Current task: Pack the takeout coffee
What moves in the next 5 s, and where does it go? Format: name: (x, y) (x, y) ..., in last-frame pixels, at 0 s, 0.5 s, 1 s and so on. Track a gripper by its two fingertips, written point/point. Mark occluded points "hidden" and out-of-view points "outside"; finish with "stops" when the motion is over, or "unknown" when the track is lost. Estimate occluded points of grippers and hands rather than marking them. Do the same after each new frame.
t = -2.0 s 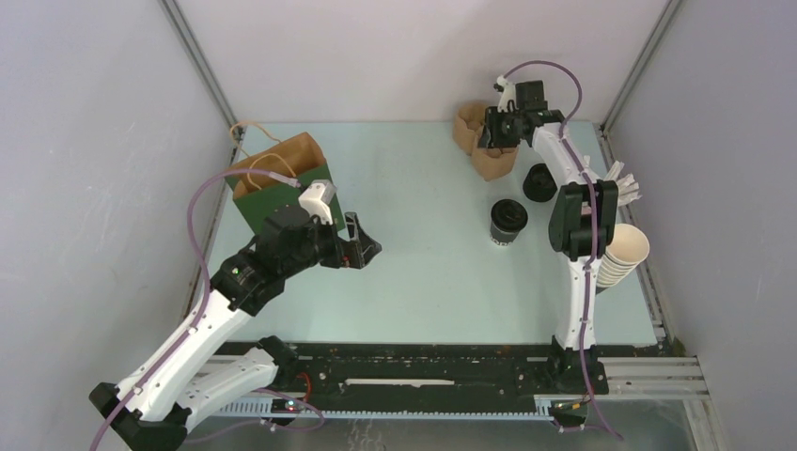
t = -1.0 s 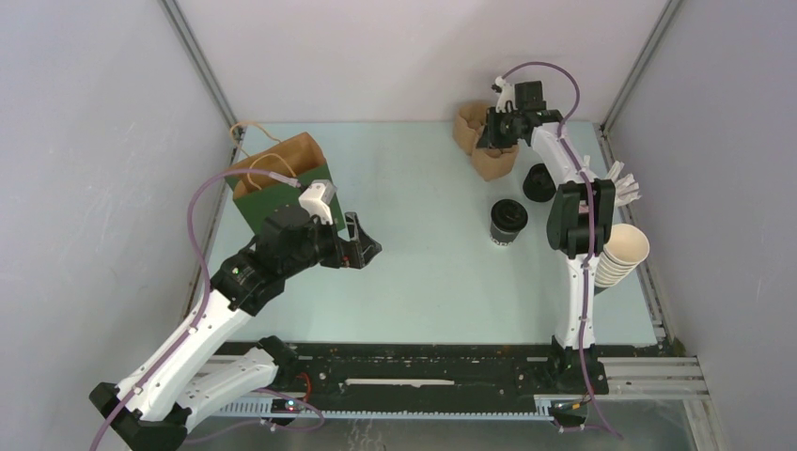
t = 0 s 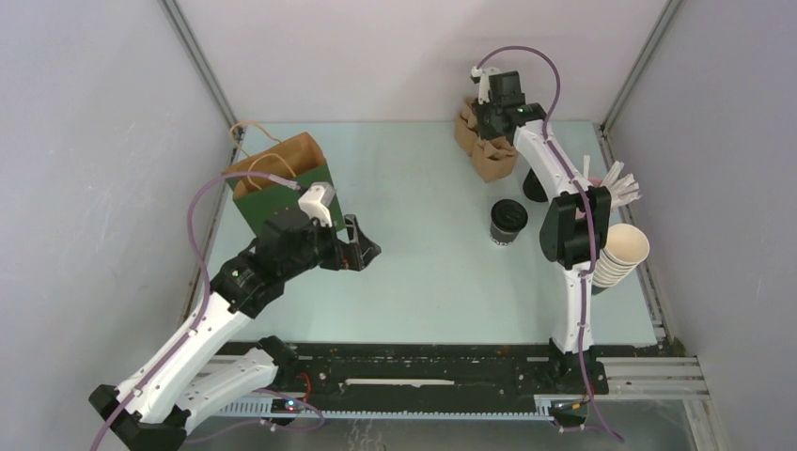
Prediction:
green paper bag: (285, 196) (285, 196) (285, 196) (285, 196) (285, 196) (285, 196) (285, 196) (285, 196) (296, 200) (354, 217) (404, 229)
brown pulp cup carrier: (486, 135) (486, 135) (485, 134) (484, 133) (483, 132) (471, 149) (441, 186) (453, 192) (461, 194) (470, 194) (483, 192)
robot's left gripper: (347, 245)/(378, 248) (347, 245)/(378, 248) (347, 245)/(378, 248) (346, 245)/(377, 248) (342, 247)/(373, 249) (320, 233)/(355, 235) (246, 176)/(292, 172) (242, 178)/(279, 170) (273, 170)/(274, 170) (340, 163)/(340, 163) (401, 196)/(401, 196)
robot's right gripper: (485, 132)/(486, 131) (485, 131)/(491, 129) (481, 137)/(499, 131) (482, 137)/(490, 134) (482, 131)/(482, 131) (479, 140)/(479, 140) (444, 203)/(444, 203) (461, 208)/(461, 208) (469, 211)/(469, 211) (468, 213)/(468, 213) (490, 210)/(490, 210)

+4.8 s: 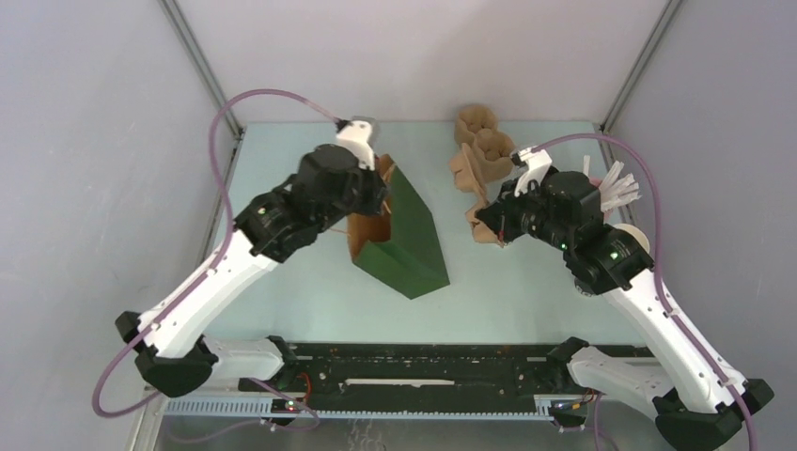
green paper bag: (398, 229) (413, 228) (425, 227) stops
brown pulp cup carrier: (476, 194) (495, 190) (494, 179) (454, 158) (424, 145) (411, 143) (407, 145) (403, 146) (400, 146) (400, 167) (408, 197)
robot's left gripper: (388, 187)/(388, 187) (404, 191)/(417, 195) (415, 171)/(449, 185) (407, 141)/(442, 142) (367, 132)/(401, 121) (362, 138)/(396, 125) (369, 133)/(395, 123) (379, 135)/(399, 127) (379, 135)/(393, 129) (370, 137)/(384, 134) (395, 173)/(407, 176)
robot's right gripper: (479, 212)/(479, 212) (498, 208)/(498, 208) (511, 200)/(511, 200) (471, 187)/(471, 187) (423, 184)/(423, 184) (416, 183)/(416, 183) (411, 188)/(411, 188) (406, 188)/(406, 188) (403, 192)/(410, 186) (433, 232)/(462, 193) (425, 252)/(428, 206)

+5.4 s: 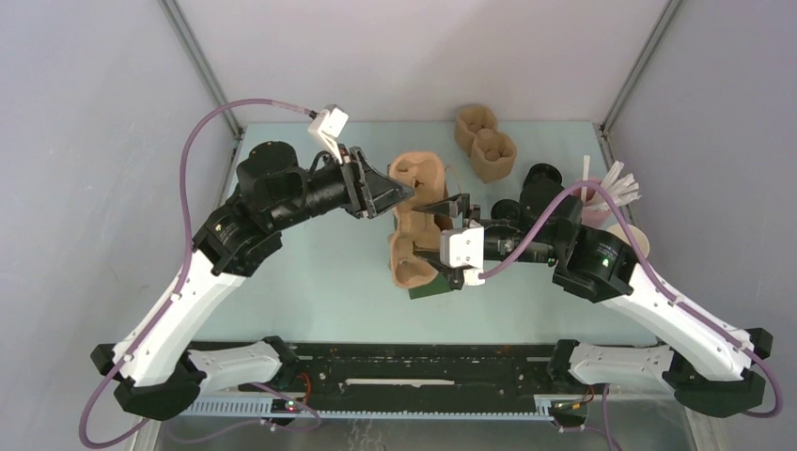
green paper bag: (423, 227) (423, 227) (423, 227) (423, 227) (423, 227) (379, 216) (367, 226) (384, 238) (401, 237) (411, 229) (425, 232)
brown pulp cup carrier: (416, 219) (417, 223) (423, 218) (499, 217) (505, 223) (476, 205) (447, 197) (435, 204) (436, 218) (435, 227) (441, 232)
robot's left gripper: (401, 186)/(412, 190) (406, 191)/(416, 194) (395, 188)/(417, 193) (352, 164)/(386, 162) (390, 188)/(403, 189) (368, 162)/(368, 162) (395, 200)/(395, 200) (408, 188)/(408, 188) (422, 175)/(422, 175) (424, 168)/(424, 168) (431, 181)/(431, 181)
robot's right gripper: (414, 250)/(413, 208) (407, 237)/(407, 205) (415, 230)/(417, 208) (481, 227)/(491, 206) (489, 233)/(500, 213) (466, 219)/(477, 200) (429, 194)/(441, 177) (430, 205)/(443, 191) (426, 220)/(439, 206) (426, 238)/(437, 222) (429, 241)/(435, 224)

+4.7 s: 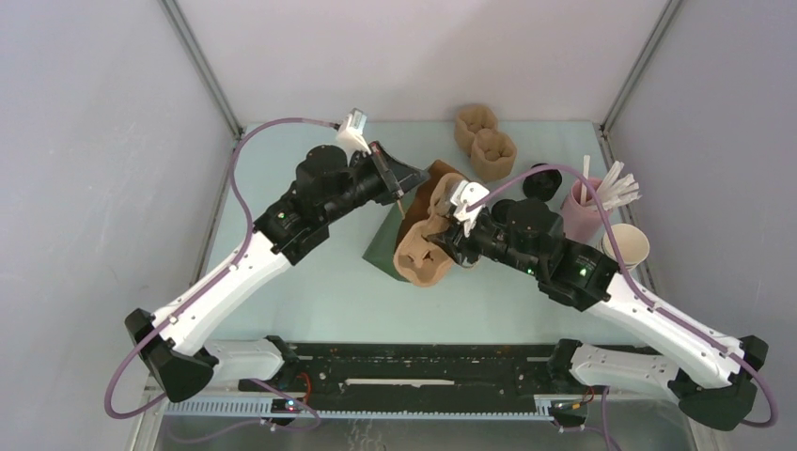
green paper bag: (415, 224) (433, 238) (431, 240) (435, 246) (428, 247) (406, 246) (409, 259) (394, 258) (392, 259) (396, 257) (412, 246)
brown pulp cup carrier: (435, 230) (446, 234) (446, 243) (451, 228) (453, 222) (444, 230) (424, 246) (423, 255) (420, 259) (419, 259) (424, 249)
robot's left gripper: (427, 174)/(427, 174) (435, 191)/(435, 191) (435, 206)/(435, 206) (437, 207)/(437, 207) (434, 196)/(434, 196) (426, 191)/(426, 191) (427, 188)/(427, 188) (427, 188)/(427, 188) (427, 187)/(427, 187) (430, 192)/(430, 192) (430, 199)/(430, 199)
robot's right gripper: (429, 236)/(439, 219) (439, 240)/(442, 224) (439, 248)/(445, 233) (440, 247)/(450, 231) (446, 222)/(459, 208) (434, 234)/(446, 219) (419, 248)/(429, 232) (418, 263)/(425, 245) (413, 270)/(418, 252) (415, 267)/(420, 250) (415, 247)/(423, 232)

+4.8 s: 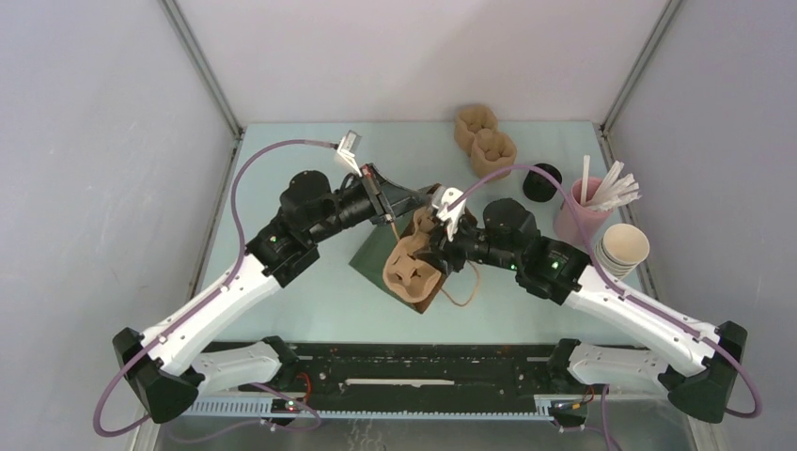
green paper bag: (407, 249) (421, 241) (425, 236) (427, 228) (431, 214) (428, 218) (427, 236) (434, 257) (437, 263) (430, 252) (421, 246)
brown pulp cup carrier: (421, 253) (430, 242) (434, 240) (435, 239) (440, 232) (440, 233) (440, 246) (447, 264) (444, 270) (430, 260) (422, 252)
robot's left gripper: (429, 198)/(429, 198) (431, 201)/(431, 201) (430, 208)/(430, 208) (433, 208)/(433, 208) (434, 209)/(434, 209) (434, 218)/(434, 218) (441, 212)/(441, 212) (444, 208)/(444, 208) (419, 214)/(419, 214) (402, 205)/(402, 205) (378, 205)/(387, 190)
robot's right gripper: (415, 253)/(422, 238) (424, 238)/(433, 224) (434, 237)/(446, 228) (427, 242)/(439, 232) (430, 233)/(442, 222) (440, 224)/(452, 218) (428, 232)/(440, 221) (440, 257)/(450, 241) (434, 276)/(441, 258) (424, 263)/(431, 244) (415, 259)/(423, 240)

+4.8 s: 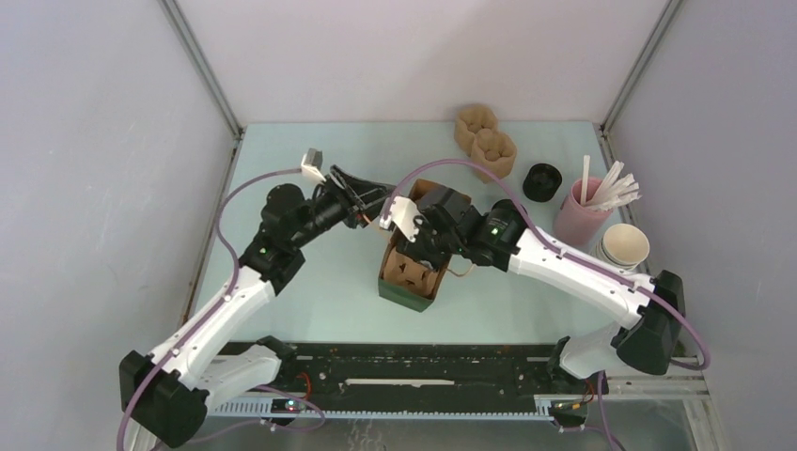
green paper bag: (422, 245) (420, 248) (418, 251) (416, 253) (417, 254) (420, 250) (426, 247) (433, 256) (437, 255) (446, 247) (447, 252)
brown pulp cup carrier: (422, 252) (421, 252) (420, 252) (420, 252) (421, 254) (422, 249) (422, 242) (427, 248) (432, 248) (441, 244) hidden
robot's left gripper: (393, 198)/(396, 188) (338, 214)/(360, 204) (364, 233)/(382, 235) (372, 238)/(388, 241) (382, 240)/(386, 241) (387, 229)/(387, 229) (389, 239)/(389, 239) (393, 250)/(393, 250) (399, 250)/(399, 250) (414, 247)/(414, 247) (417, 244)/(417, 244)
robot's right gripper: (416, 258)/(423, 238) (410, 257)/(421, 239) (407, 256)/(420, 238) (409, 257)/(422, 240) (408, 255)/(431, 229) (409, 236)/(444, 222) (419, 235)/(448, 235) (427, 246)/(441, 245) (444, 234)/(447, 235) (435, 240)/(437, 241) (429, 247)/(431, 248)

